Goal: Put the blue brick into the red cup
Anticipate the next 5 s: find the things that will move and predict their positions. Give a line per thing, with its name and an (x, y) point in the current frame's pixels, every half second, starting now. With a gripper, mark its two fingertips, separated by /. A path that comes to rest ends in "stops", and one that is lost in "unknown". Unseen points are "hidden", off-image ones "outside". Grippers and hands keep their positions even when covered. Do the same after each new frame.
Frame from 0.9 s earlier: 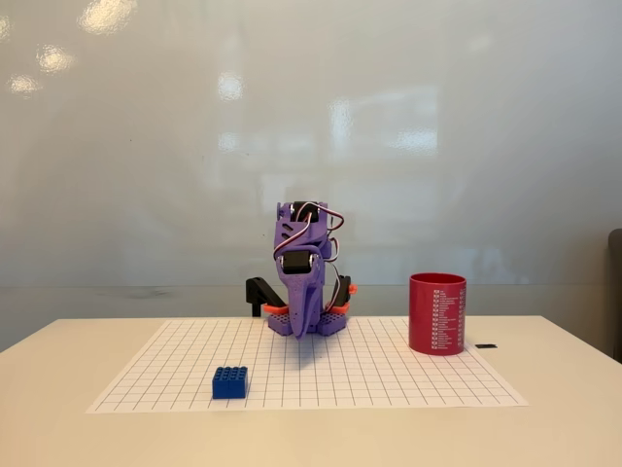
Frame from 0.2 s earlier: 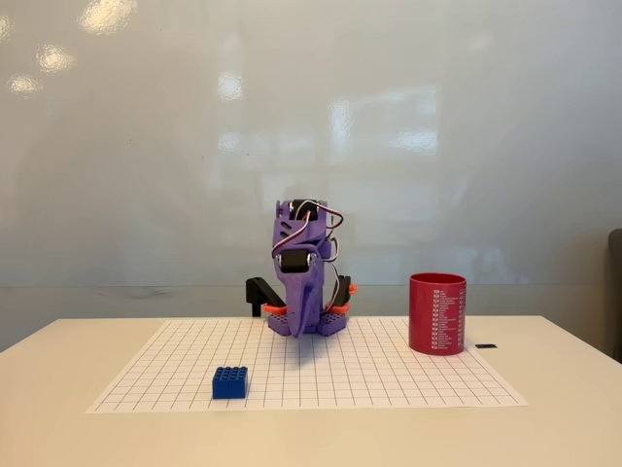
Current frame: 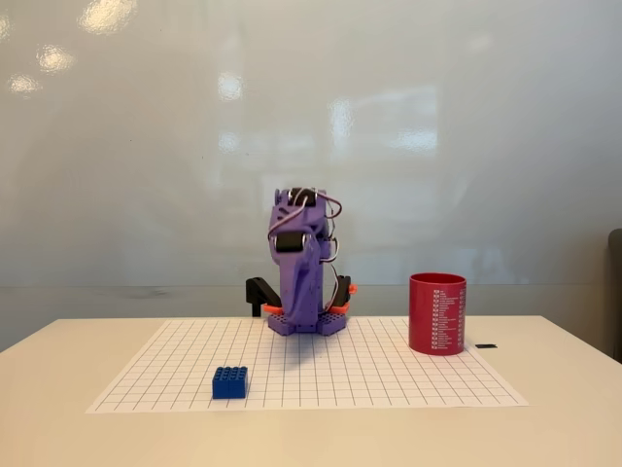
blue brick: (230, 382) (230, 382) (230, 382) (230, 382) (230, 382) (229, 382) (226, 381) (212, 366) (320, 239) (407, 199) (436, 236)
gripper: (291, 320)/(291, 320) (301, 246)/(301, 246) (276, 331)/(276, 331) (241, 346)/(241, 346) (246, 335)/(219, 376) (247, 353)/(232, 408) (246, 375)/(246, 386) (235, 366)/(233, 374) (287, 222)/(289, 209) (432, 202)/(448, 190) (432, 258)/(449, 253)

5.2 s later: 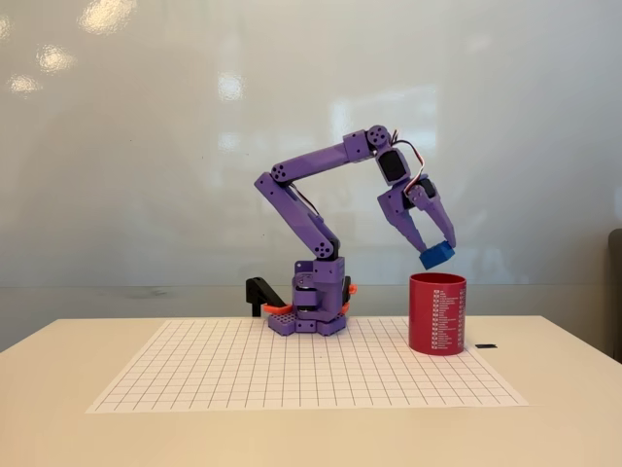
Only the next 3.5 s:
gripper: (433, 259)/(451, 253) (420, 261)/(479, 251) (427, 266)/(435, 265) (443, 280)/(443, 280) (381, 297)/(381, 297) (295, 130)/(295, 130) (307, 126)/(307, 126) (323, 281)/(323, 281)

